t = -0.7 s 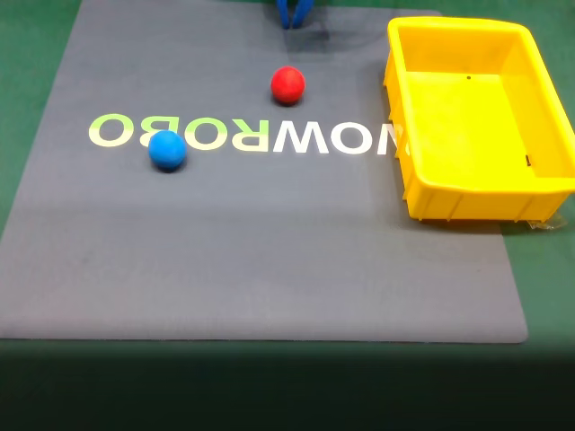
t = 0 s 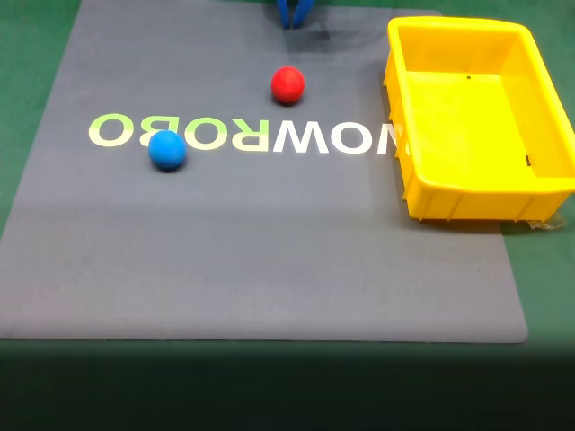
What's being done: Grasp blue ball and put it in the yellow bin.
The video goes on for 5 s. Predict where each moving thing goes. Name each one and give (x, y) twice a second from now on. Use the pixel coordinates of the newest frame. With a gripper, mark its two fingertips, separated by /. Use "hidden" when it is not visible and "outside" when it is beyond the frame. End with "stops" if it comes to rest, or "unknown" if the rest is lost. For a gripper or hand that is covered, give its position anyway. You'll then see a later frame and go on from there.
blue ball: (167, 149) (167, 149) (167, 149) (167, 149) (167, 149) (167, 149) (167, 149) (165, 148) (168, 134) (235, 73) (423, 30)
blue gripper: (286, 28)/(295, 28) (248, 25)/(276, 30) (210, 22)/(258, 33) (172, 20)/(239, 35) (142, 77)/(208, 92) (134, 122)/(200, 138) (140, 149)/(206, 164) (142, 155)/(191, 167) (149, 146)/(184, 155) (215, 90)/(256, 97) (405, 52)/(442, 50)

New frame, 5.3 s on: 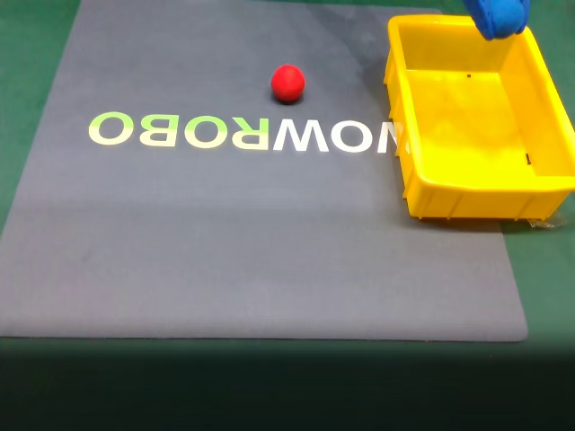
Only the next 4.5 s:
blue ball: (504, 15) (501, 18) (507, 109) (501, 127) stops
blue gripper: (489, 40)/(520, 33) (485, 42)/(520, 35) (484, 30)/(546, 7) (358, 15)/(389, 5) (277, 20)/(287, 20) (273, 28)/(282, 28) (284, 27)/(294, 26) (286, 25)/(295, 25) stops

